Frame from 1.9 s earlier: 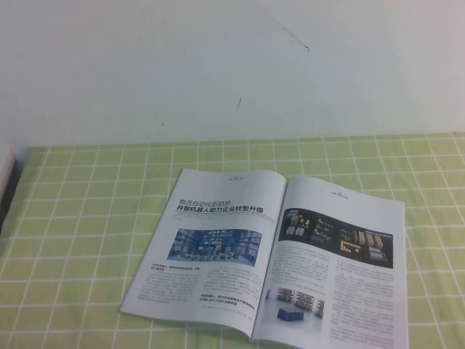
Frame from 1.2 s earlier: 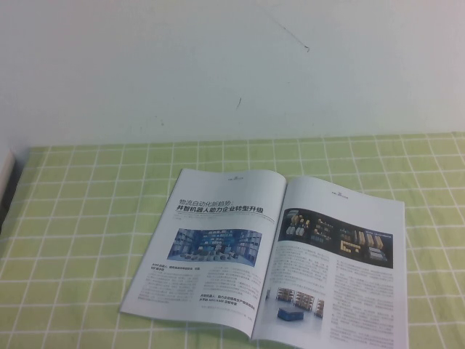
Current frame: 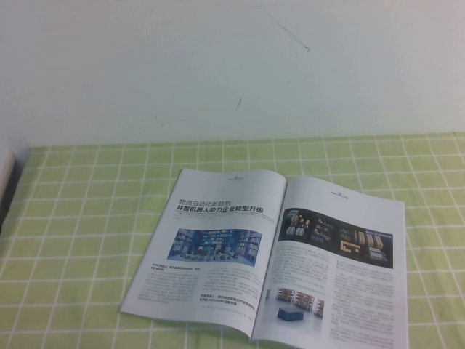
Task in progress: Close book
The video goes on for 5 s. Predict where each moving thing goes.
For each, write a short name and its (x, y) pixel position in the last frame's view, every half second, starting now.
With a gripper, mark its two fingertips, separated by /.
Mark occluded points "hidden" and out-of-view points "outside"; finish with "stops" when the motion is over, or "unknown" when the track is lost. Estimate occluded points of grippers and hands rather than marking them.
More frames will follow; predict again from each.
magazine: (272, 260) (272, 260) (272, 260) (272, 260) (272, 260) (272, 260) (272, 260) (272, 260) (278, 260) (286, 260) (294, 260)
left gripper: outside outside outside outside outside outside outside (134, 197)/(134, 208) (155, 211)/(155, 221) (181, 228)/(181, 237) (208, 245)/(207, 253)
right gripper: outside outside outside outside outside outside outside (311, 264)/(304, 251) (309, 268)/(303, 256) (307, 272)/(302, 261) (305, 277)/(300, 267)

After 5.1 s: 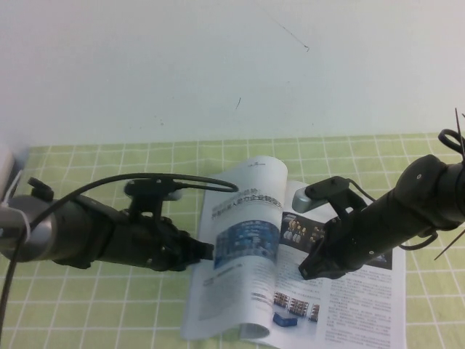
magazine: (296, 260) (334, 263) (353, 260) (351, 267) stops
left gripper: (213, 248)/(212, 257) (286, 258)/(284, 268) (301, 227)/(298, 237) (229, 212)/(222, 224) (150, 224)/(145, 263) (105, 243)/(105, 321) outside outside outside outside outside
right gripper: (304, 278)/(300, 268) (334, 250)/(322, 234) (409, 187)/(396, 153) outside outside outside outside outside outside outside outside

